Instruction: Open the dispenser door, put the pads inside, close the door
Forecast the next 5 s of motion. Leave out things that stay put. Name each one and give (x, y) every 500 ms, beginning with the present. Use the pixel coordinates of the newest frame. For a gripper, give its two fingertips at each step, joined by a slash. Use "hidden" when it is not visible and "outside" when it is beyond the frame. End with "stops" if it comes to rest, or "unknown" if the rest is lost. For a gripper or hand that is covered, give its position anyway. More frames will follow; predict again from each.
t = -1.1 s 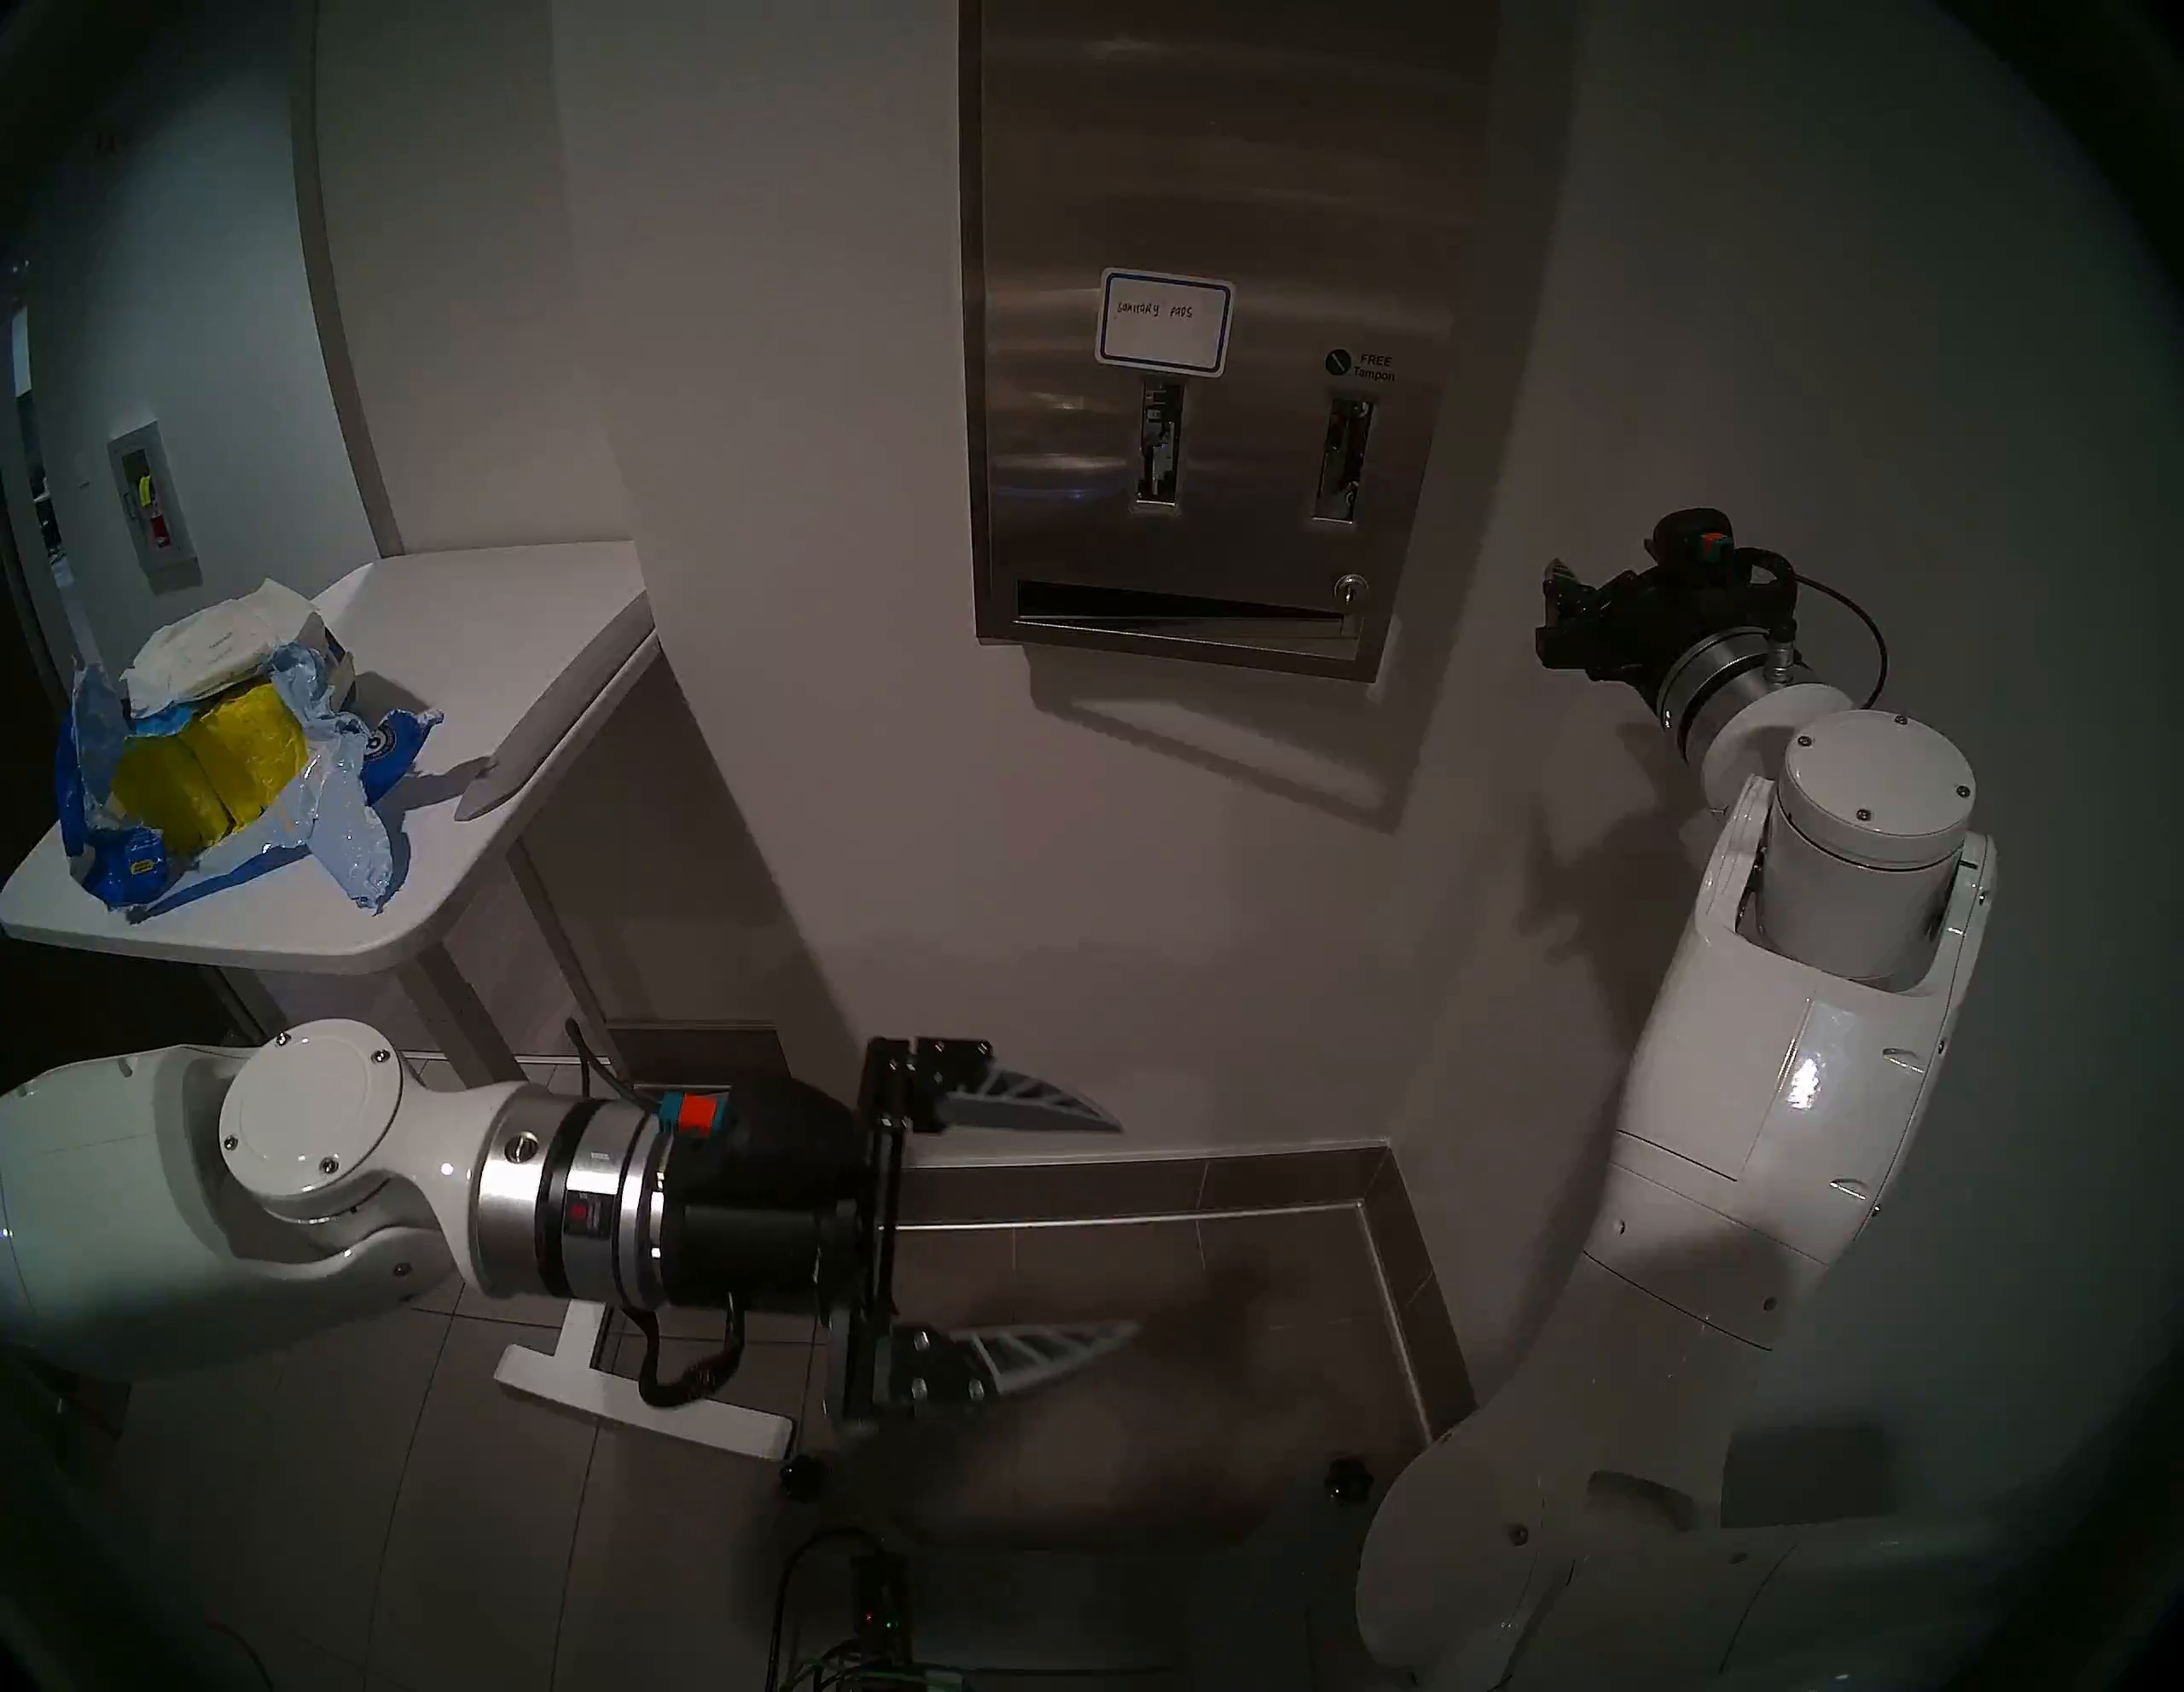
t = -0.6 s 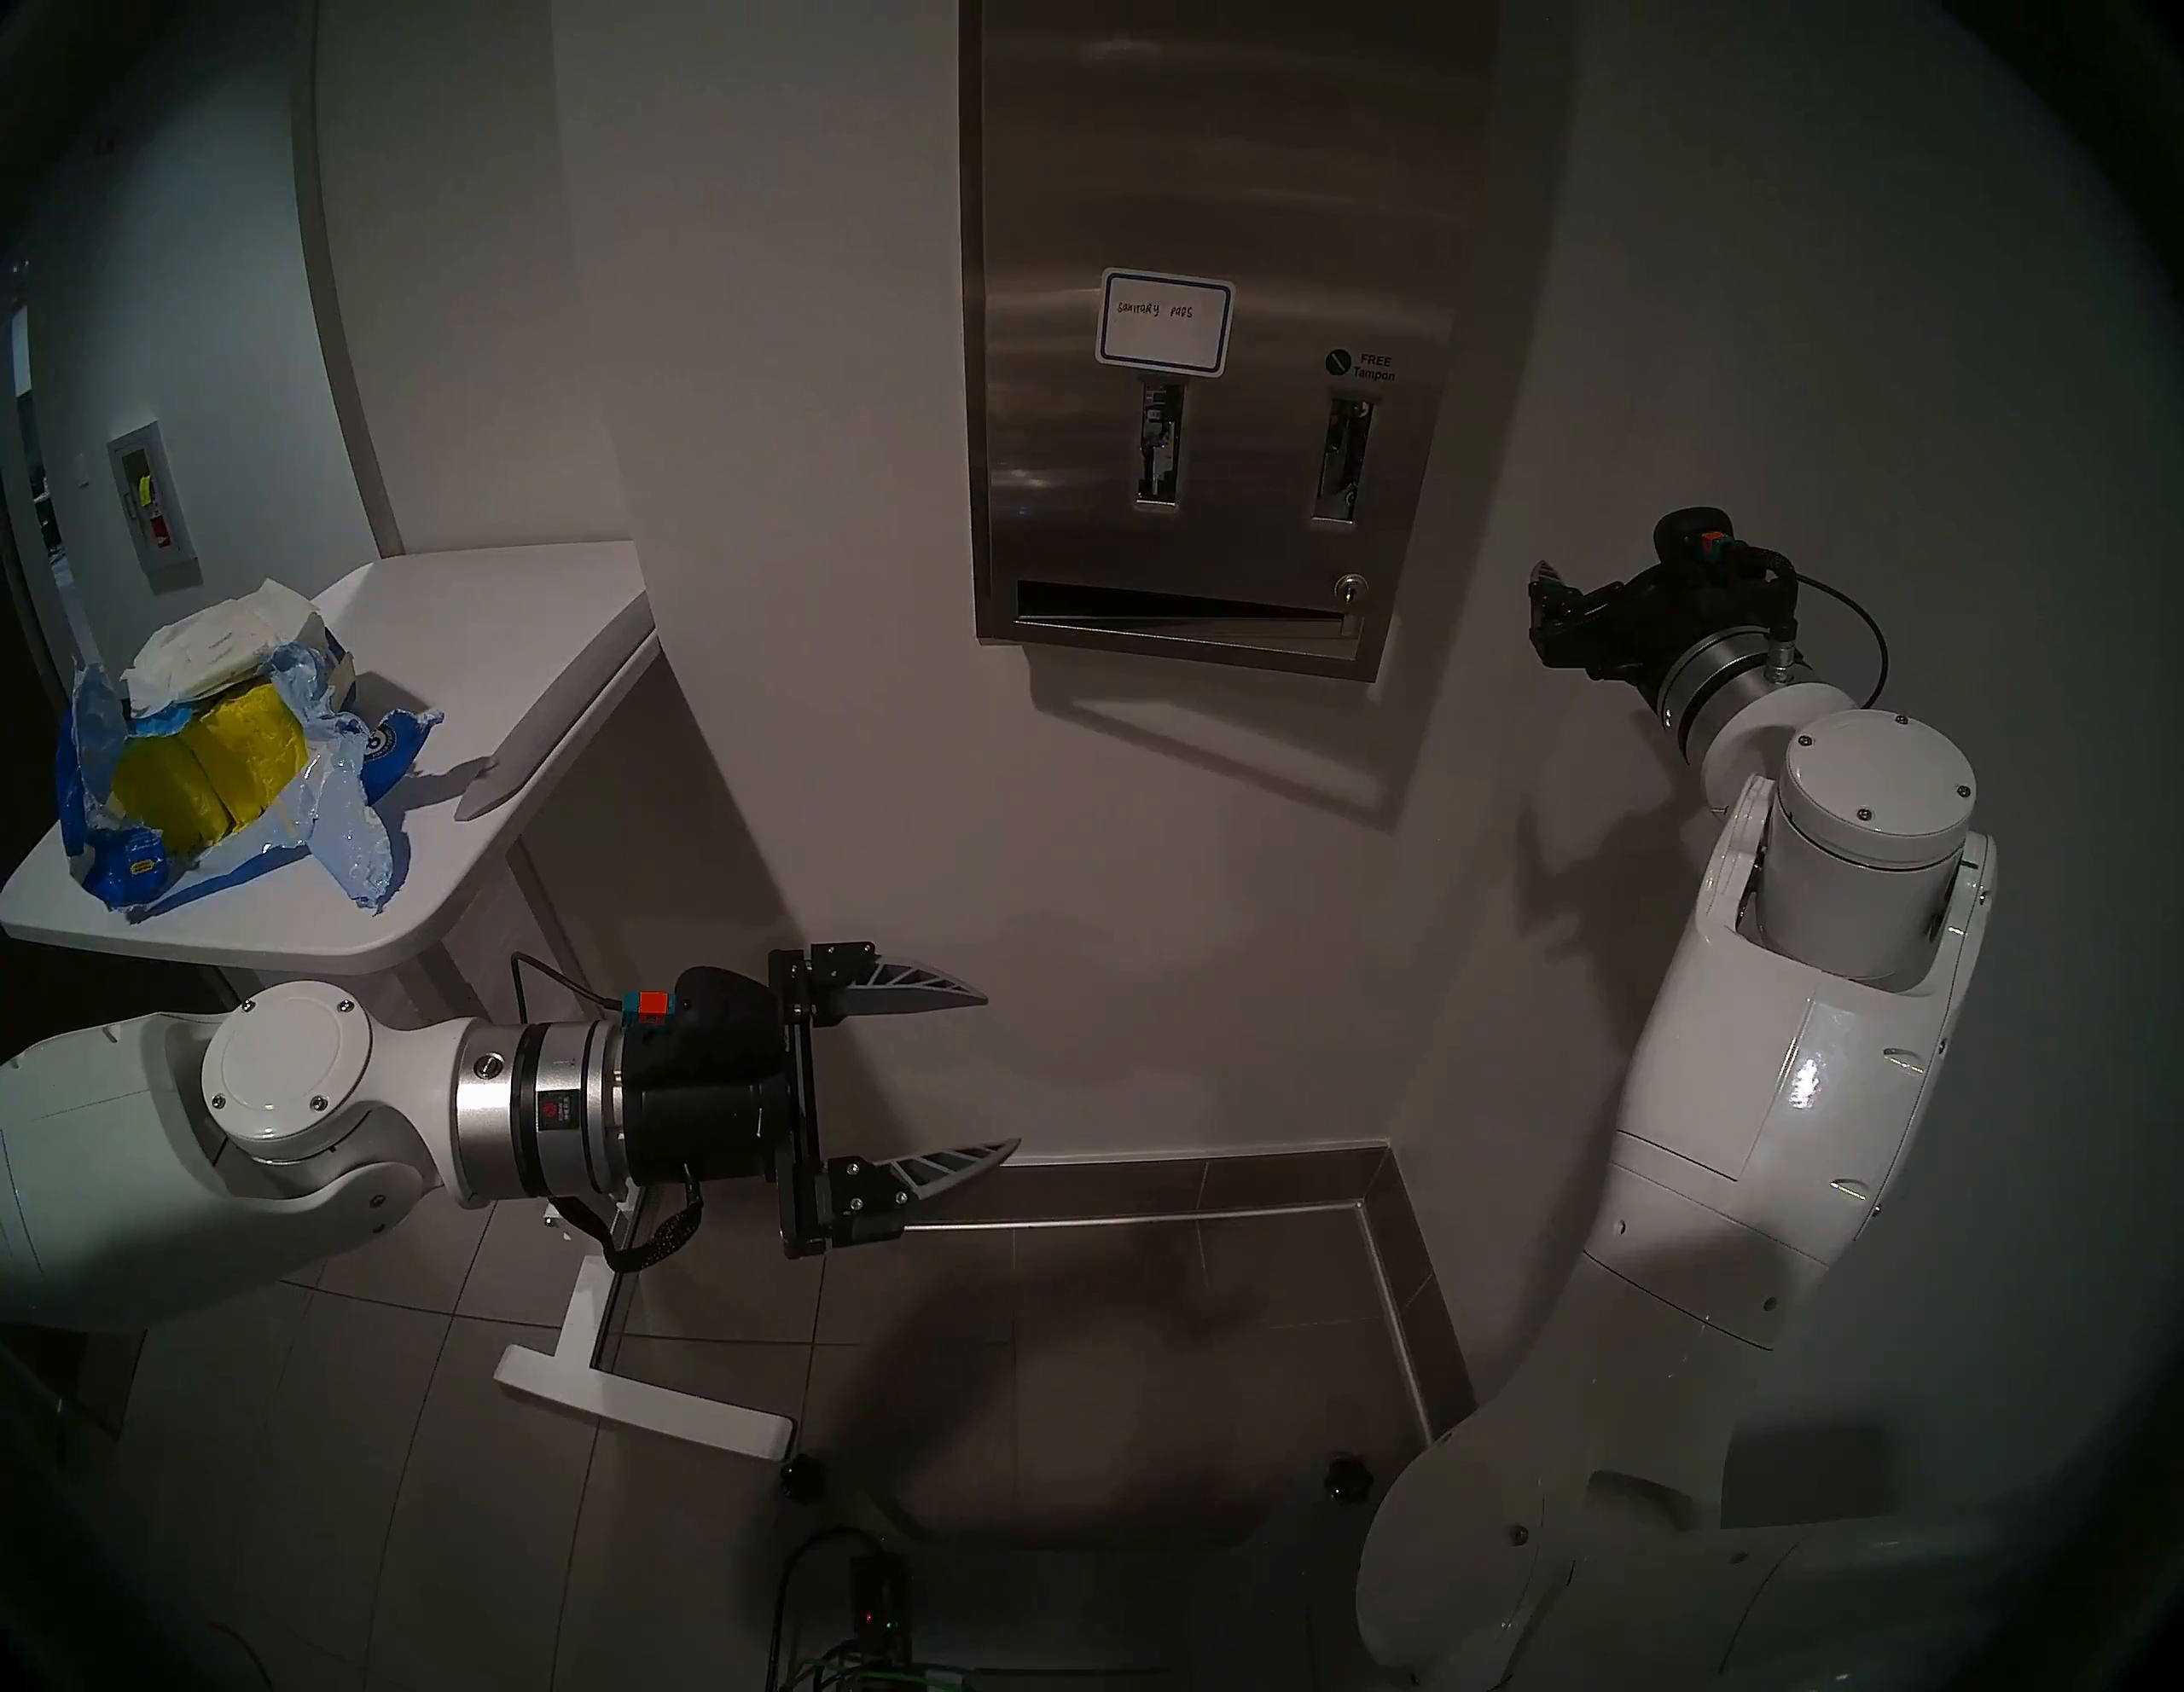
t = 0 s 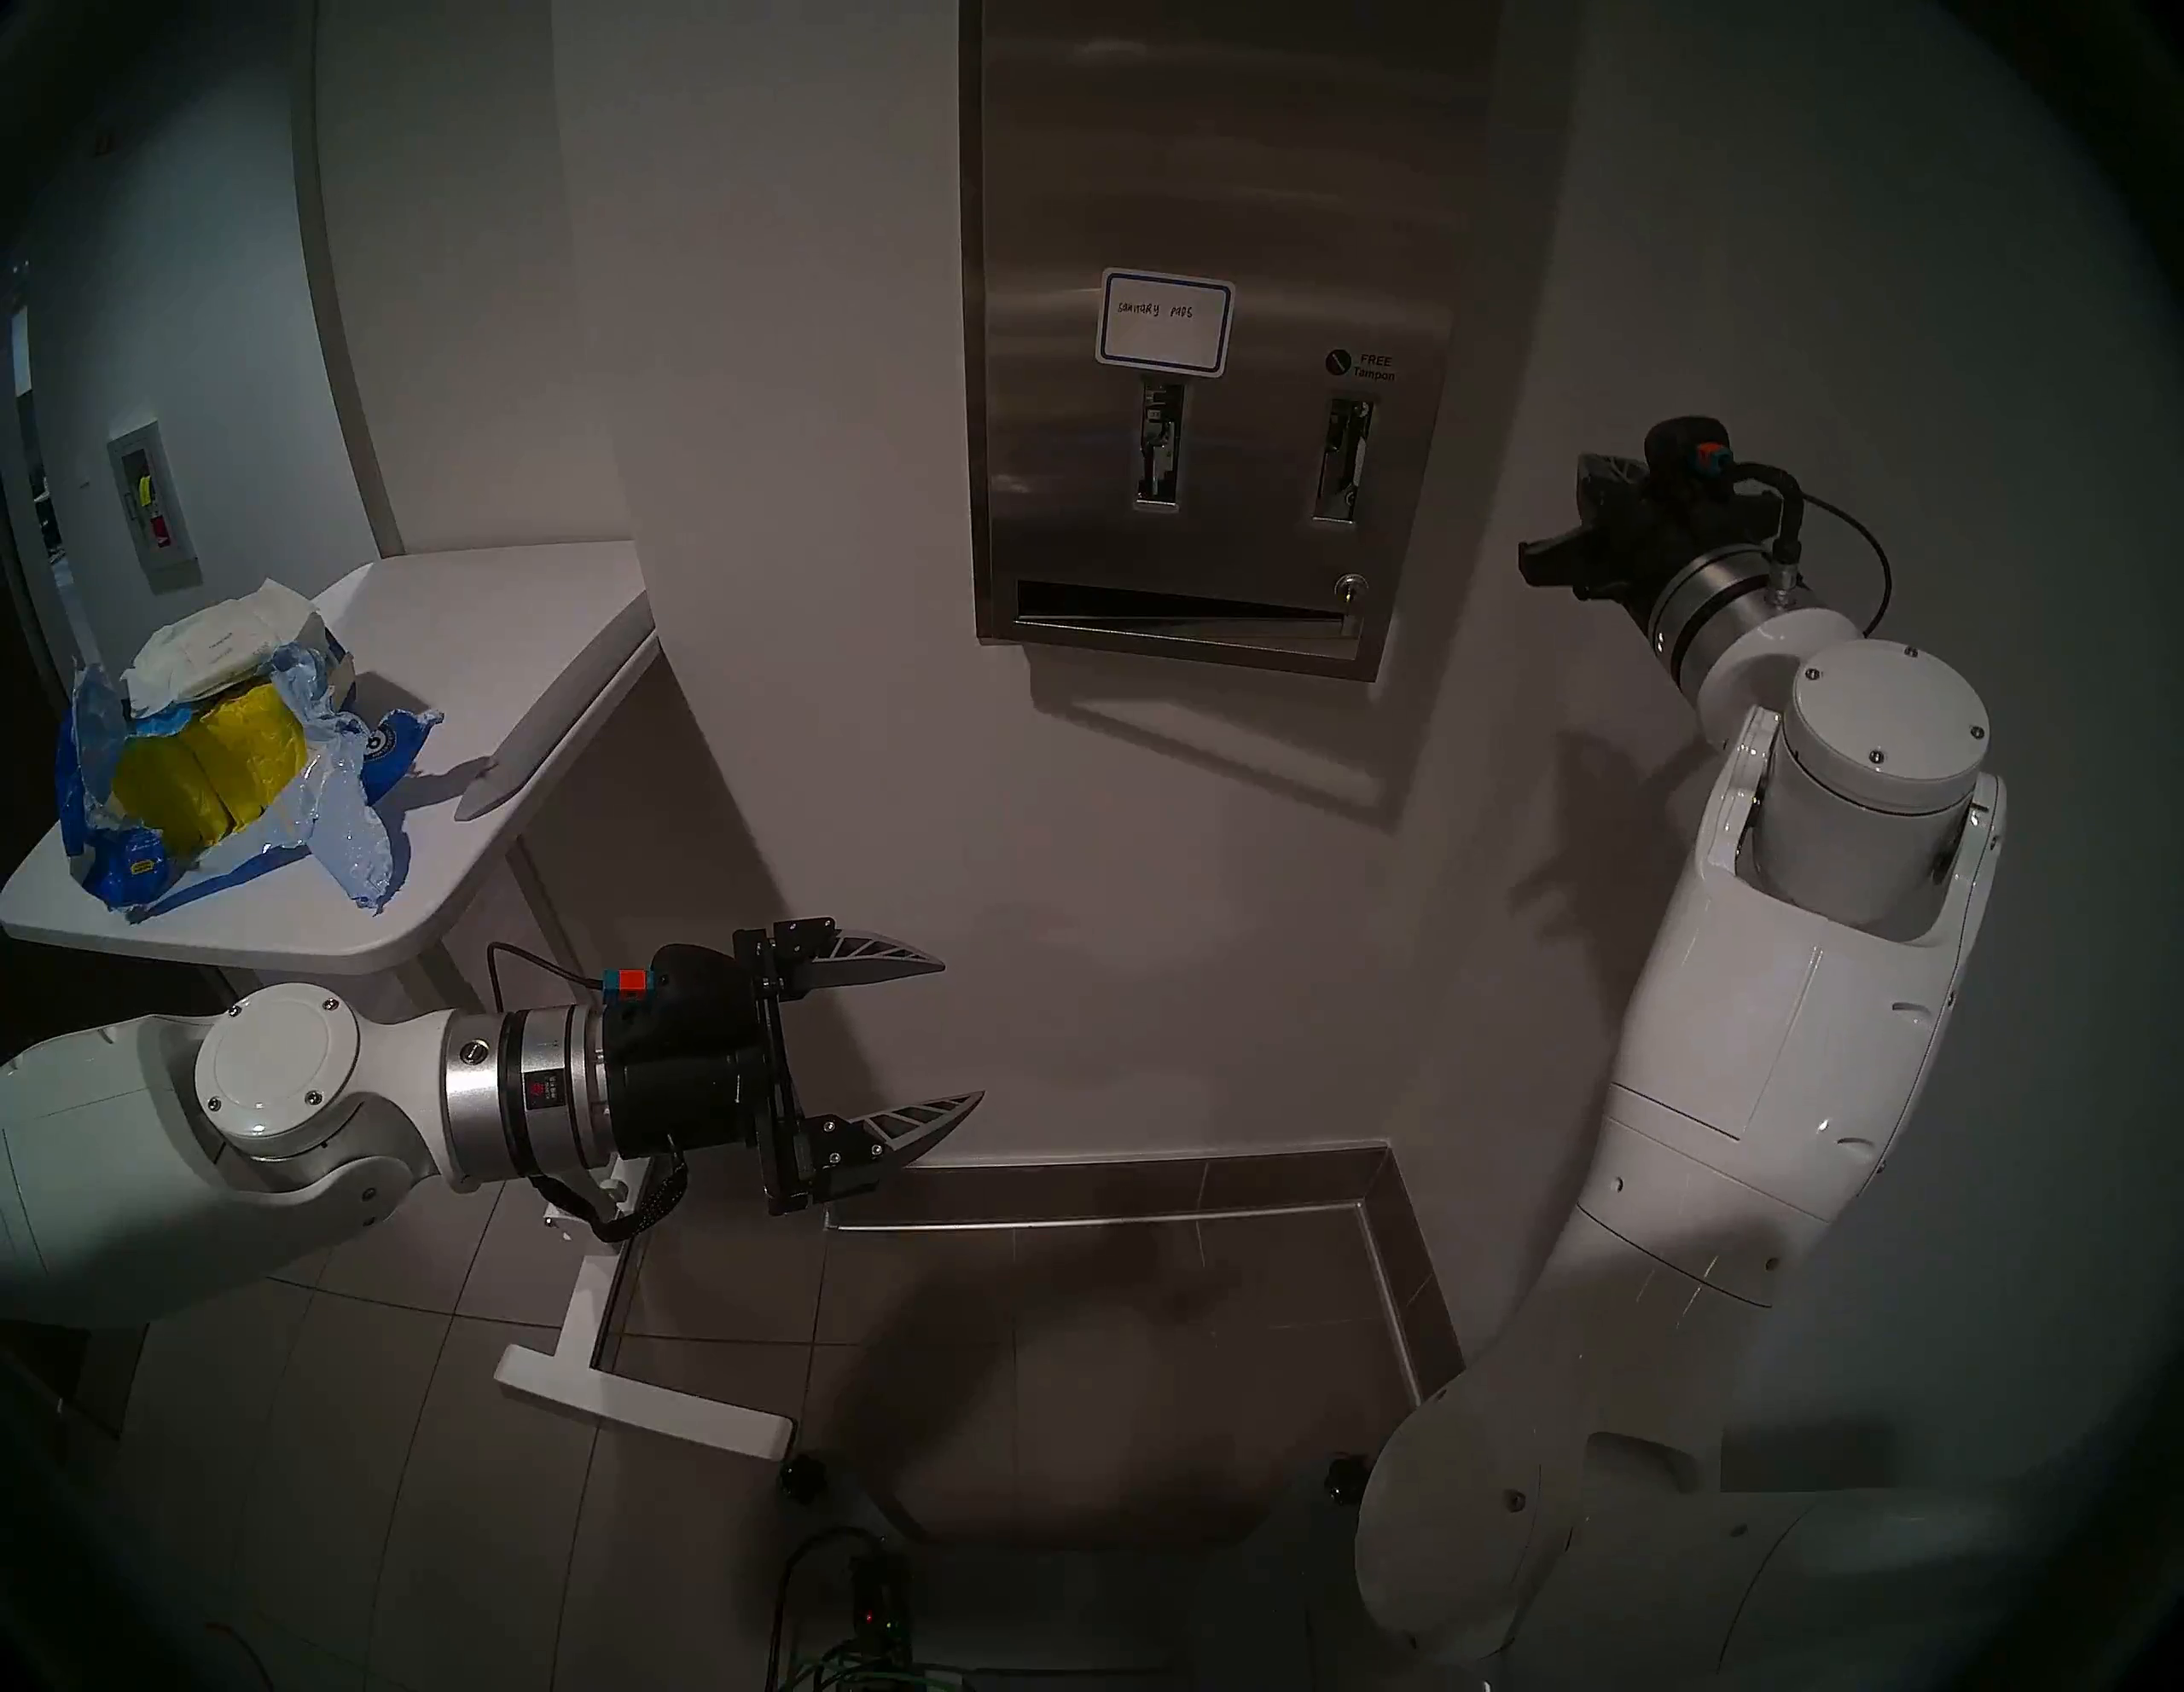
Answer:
robot's left gripper: (870, 969)/(902, 1098) (865, 965)/(901, 1091) (860, 962)/(900, 1086) (855, 958)/(898, 1079) (851, 954)/(896, 1073) (846, 948)/(895, 1066) (842, 943)/(894, 1059) (837, 940)/(892, 1055) stops
robot's right gripper: (1675, 457)/(1550, 485) (1563, 352)/(1559, 353) (1486, 276)/(1483, 277) (1431, 258)/(1427, 259) (1401, 283)/(1399, 284) (1409, 248)/(1407, 249) (1469, 224)/(1465, 225) (1580, 284)/(1577, 285) (1642, 356)/(1638, 356) (1652, 451)/(1649, 452) (1626, 500)/(1624, 501)

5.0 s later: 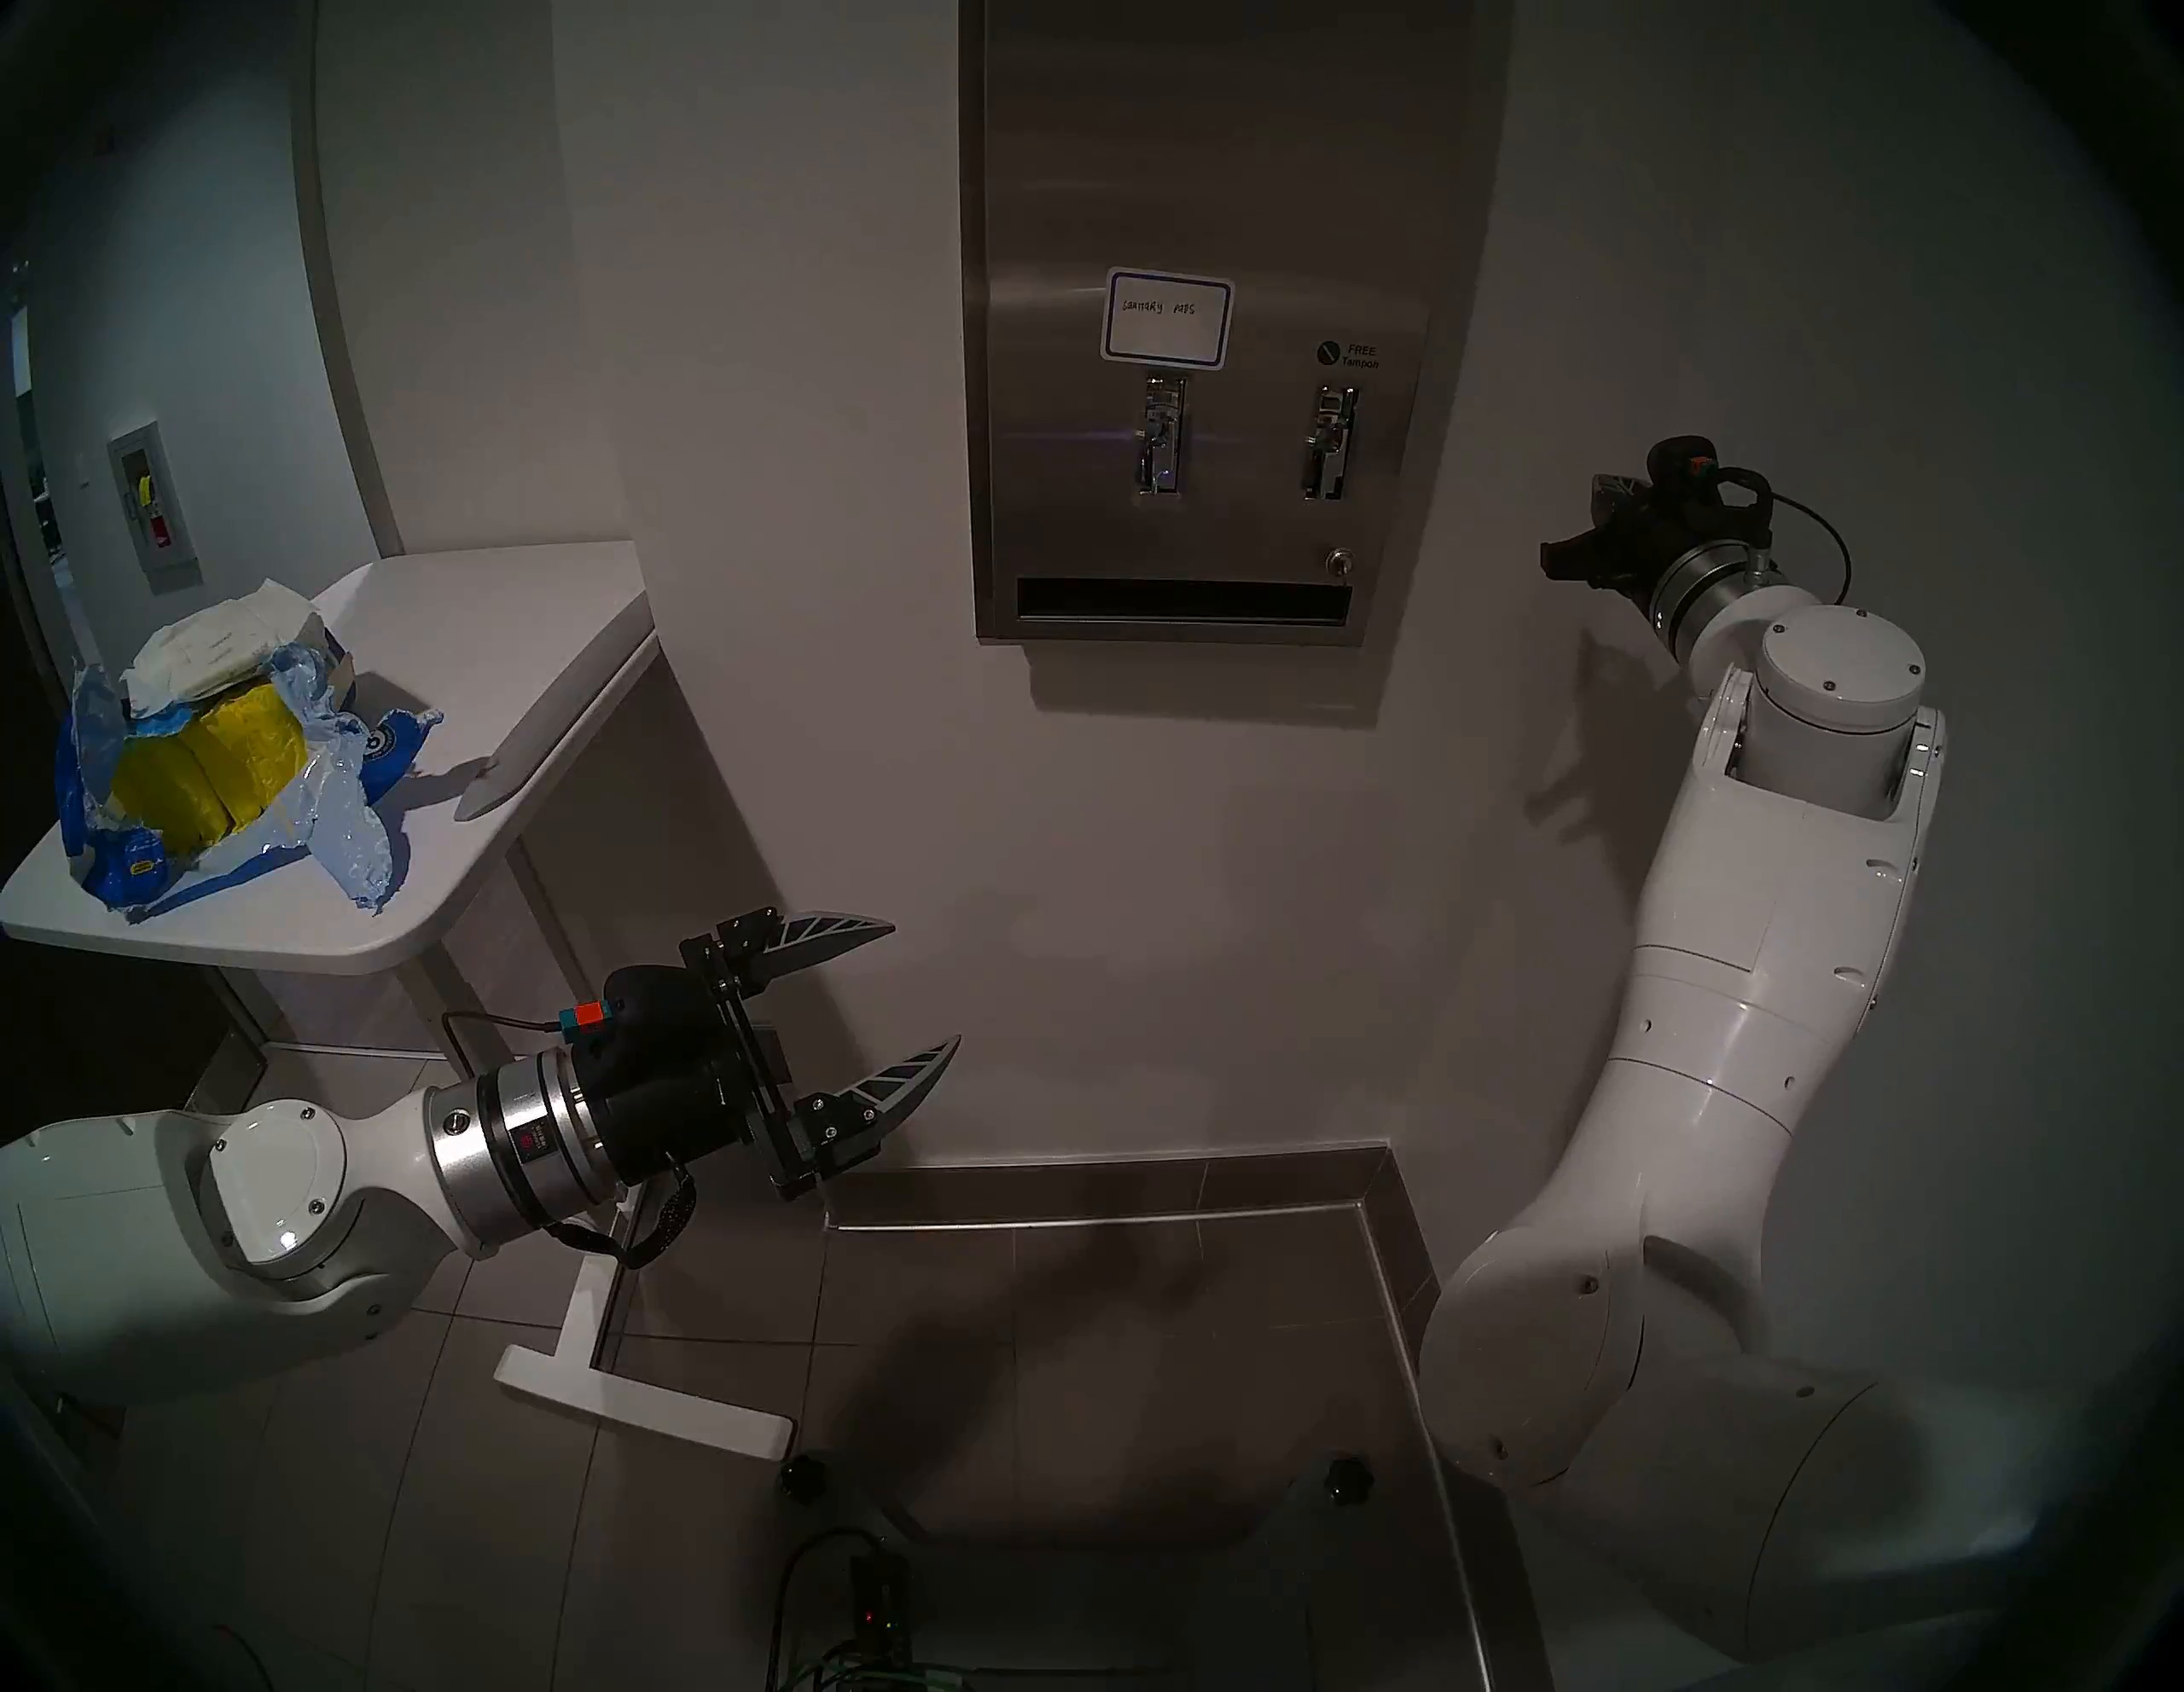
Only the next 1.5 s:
robot's left gripper: (824, 948)/(885, 1062) (818, 947)/(882, 1061) (745, 859)/(818, 956) (693, 807)/(771, 889)

